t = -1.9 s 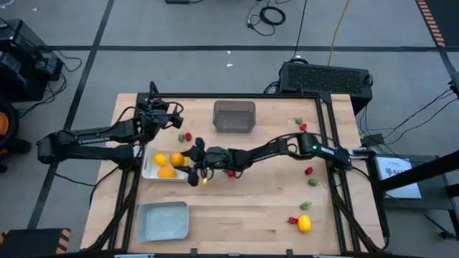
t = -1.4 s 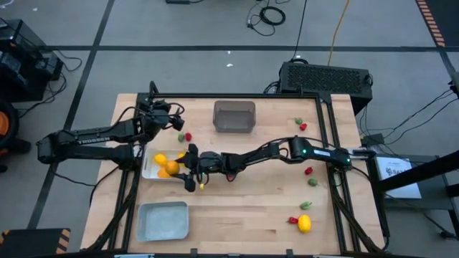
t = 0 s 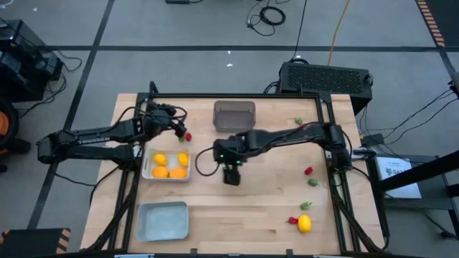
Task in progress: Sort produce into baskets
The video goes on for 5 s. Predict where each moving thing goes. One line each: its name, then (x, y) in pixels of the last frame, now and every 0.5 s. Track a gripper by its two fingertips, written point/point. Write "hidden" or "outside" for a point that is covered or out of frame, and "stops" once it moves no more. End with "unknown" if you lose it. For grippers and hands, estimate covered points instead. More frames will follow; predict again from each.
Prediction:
yellow lemon: (304, 223) (304, 223) (304, 223) (304, 223) hidden hidden hidden (304, 223) (304, 223) (299, 217) (270, 192)
robot's left gripper: (175, 107)/(186, 117) (196, 122)/(202, 135) (202, 138)/(204, 155) (207, 147)/(206, 166) (207, 153)/(204, 172) (206, 156)/(203, 175) (206, 157)/(204, 176) (207, 158)/(204, 177) (206, 157)/(205, 175) (206, 156)/(205, 174) (196, 128)/(204, 143)
robot's right gripper: (225, 174)/(227, 160) (241, 184)/(241, 169) (282, 217)/(286, 201) (296, 232)/(309, 221) (298, 229)/(313, 221) (296, 227)/(310, 221) (296, 228)/(311, 222) (297, 227)/(311, 222) (299, 226)/(310, 222) (303, 224)/(312, 219) (266, 195)/(272, 188)

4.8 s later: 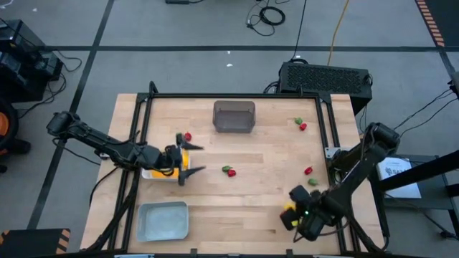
yellow lemon: (290, 208) (239, 177) (198, 167) (182, 168) (179, 169) stops
robot's left gripper: (205, 148)/(206, 166) (185, 116)/(197, 129) (171, 108)/(184, 118) (168, 107)/(181, 117) (168, 107)/(181, 117) (169, 109)/(182, 119) (178, 115)/(189, 127) (208, 141)/(208, 157) (210, 153)/(209, 168) stops
robot's right gripper: (287, 212)/(295, 207) (232, 176)/(237, 167) (197, 168)/(199, 158) (174, 170)/(177, 160) (171, 172)/(175, 159) (182, 177)/(185, 161) (220, 189)/(224, 174) (233, 192)/(237, 177) (231, 183)/(235, 169) (229, 180)/(233, 166) (229, 176)/(233, 167)

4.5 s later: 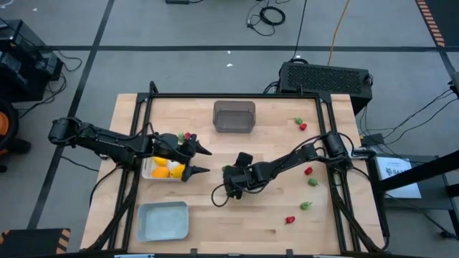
robot's right gripper: (229, 180)/(233, 166) (229, 176)/(233, 167) (232, 175)/(234, 172) (232, 157)/(233, 154) (233, 130)/(235, 127) (236, 118)/(240, 114) (239, 125)/(245, 118) (274, 146)/(281, 139) (297, 160)/(305, 154) (307, 165)/(317, 164) (304, 167)/(314, 168)

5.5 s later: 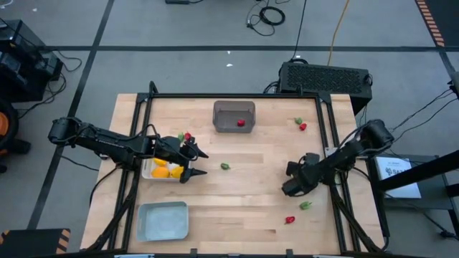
small red pepper: hidden hidden hidden hidden (242, 110) hidden hidden hidden hidden hidden (227, 126)
robot's left gripper: (209, 158)/(207, 173) (209, 157)/(207, 173) (209, 157)/(208, 173) (209, 157)/(208, 172) (209, 157)/(208, 173) (209, 157)/(208, 173) (209, 157)/(208, 173) (208, 158)/(207, 173) (207, 156)/(206, 171) (209, 157)/(209, 172) (219, 142)/(218, 159)
robot's right gripper: (306, 169)/(316, 171) (304, 169)/(312, 171) (294, 167)/(297, 167) (263, 137)/(266, 136) (241, 111)/(244, 109) (239, 110)/(242, 109) (234, 116)/(237, 114) (229, 118)/(237, 115) (235, 129)/(241, 123) (278, 127)/(285, 120) (289, 122)/(296, 116)

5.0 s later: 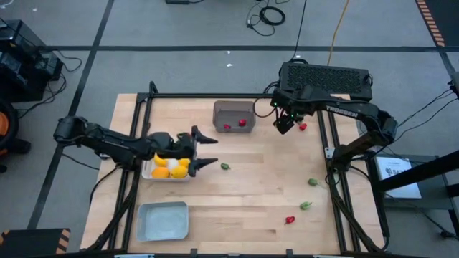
robot's left gripper: (219, 142)/(218, 159) (217, 134)/(220, 149) (196, 134)/(203, 147) (201, 134)/(206, 148) (202, 133)/(207, 147) (203, 132)/(208, 146) (203, 132)/(208, 146) (203, 131)/(208, 146) (203, 131)/(208, 146) (202, 129)/(208, 143) (198, 127)/(205, 141)
robot's right gripper: (289, 122)/(296, 116) (289, 128)/(297, 123) (292, 130)/(301, 127) (297, 127)/(306, 126) (299, 127)/(308, 126) (296, 126)/(304, 126) (296, 128)/(300, 128) (274, 130)/(277, 129) (242, 111)/(244, 110) (238, 112)/(240, 111) (238, 114)/(242, 110)

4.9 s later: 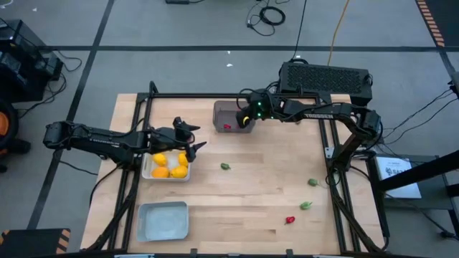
small red pepper: hidden hidden hidden (188, 137) (188, 137) (188, 138) hidden hidden hidden (230, 117) (239, 121)
robot's left gripper: (200, 128)/(207, 142) (195, 122)/(203, 134) (187, 124)/(197, 131) (188, 130)/(198, 138) (185, 132)/(196, 140) (185, 132)/(195, 141) (187, 136)/(194, 142) (189, 135)/(193, 139) (216, 119)/(219, 123) (228, 113)/(231, 117) (229, 111)/(234, 120)
robot's right gripper: (237, 113)/(242, 110) (239, 122)/(243, 117) (259, 140)/(264, 134) (267, 154)/(272, 148) (269, 154)/(274, 148) (265, 155)/(269, 149) stops

